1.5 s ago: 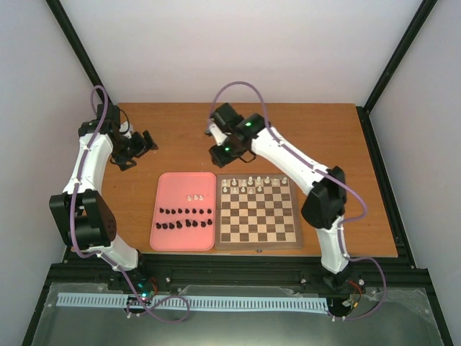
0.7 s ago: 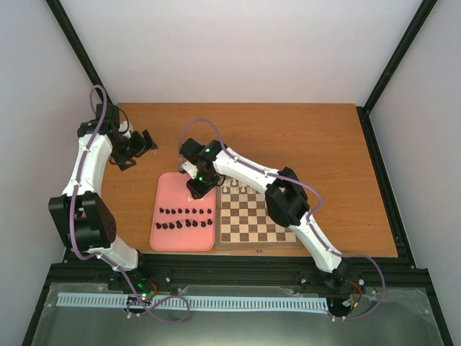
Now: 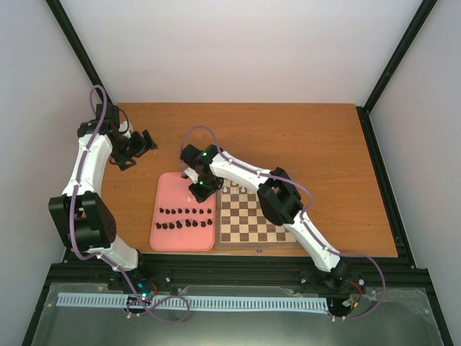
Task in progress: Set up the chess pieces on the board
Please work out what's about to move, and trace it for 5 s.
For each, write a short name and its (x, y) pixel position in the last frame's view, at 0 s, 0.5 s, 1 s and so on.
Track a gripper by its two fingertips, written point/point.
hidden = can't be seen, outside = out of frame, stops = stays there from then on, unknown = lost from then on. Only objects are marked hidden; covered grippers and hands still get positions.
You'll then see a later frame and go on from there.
robot's right gripper: (199, 202)/(205, 197) (202, 198)/(203, 197) (204, 181)/(205, 180) (258, 179)/(259, 179) (267, 188)/(268, 188) (269, 189)/(270, 188) (268, 191)/(270, 190) (268, 191)/(271, 190) (266, 190)/(270, 188) (263, 179)/(273, 176) (216, 163)/(226, 158)

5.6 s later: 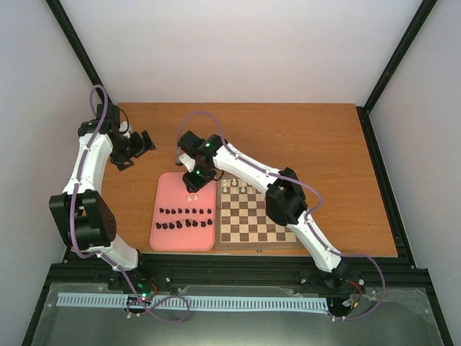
robot's right gripper: (189, 192)/(197, 186) (193, 201)/(200, 196) (194, 200)/(199, 197) (197, 197)/(198, 196) (208, 174)/(209, 173) (268, 183)/(269, 183) (280, 190)/(281, 189) (278, 192)/(279, 191) stops

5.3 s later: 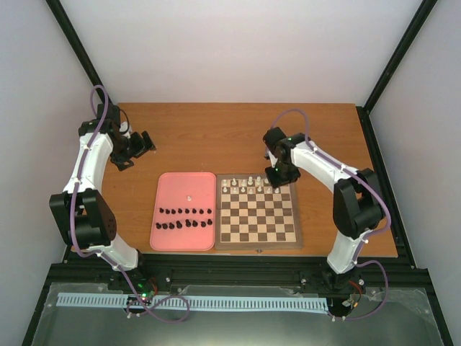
robot's right gripper: (274, 186)/(284, 183) (241, 165)/(251, 160) (190, 189)/(199, 183) (188, 200)/(196, 194) (186, 201)/(192, 196) (187, 199)/(189, 197) (190, 191)/(191, 191) (239, 165)/(241, 164) (292, 186)/(294, 186) (289, 189)/(290, 189) (286, 187)/(288, 187)

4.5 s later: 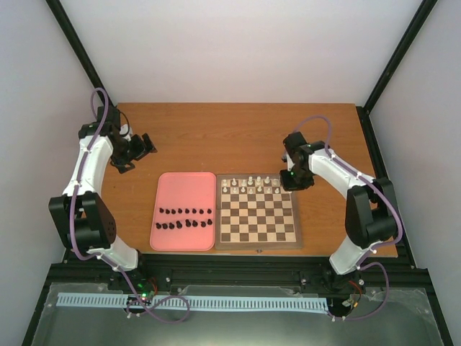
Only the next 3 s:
robot's right gripper: (289, 189)/(291, 189) (287, 187)/(288, 187) (285, 187)/(287, 187) (284, 188)/(286, 188) (283, 187)/(286, 187) (282, 185)/(289, 185) (275, 169)/(302, 167)

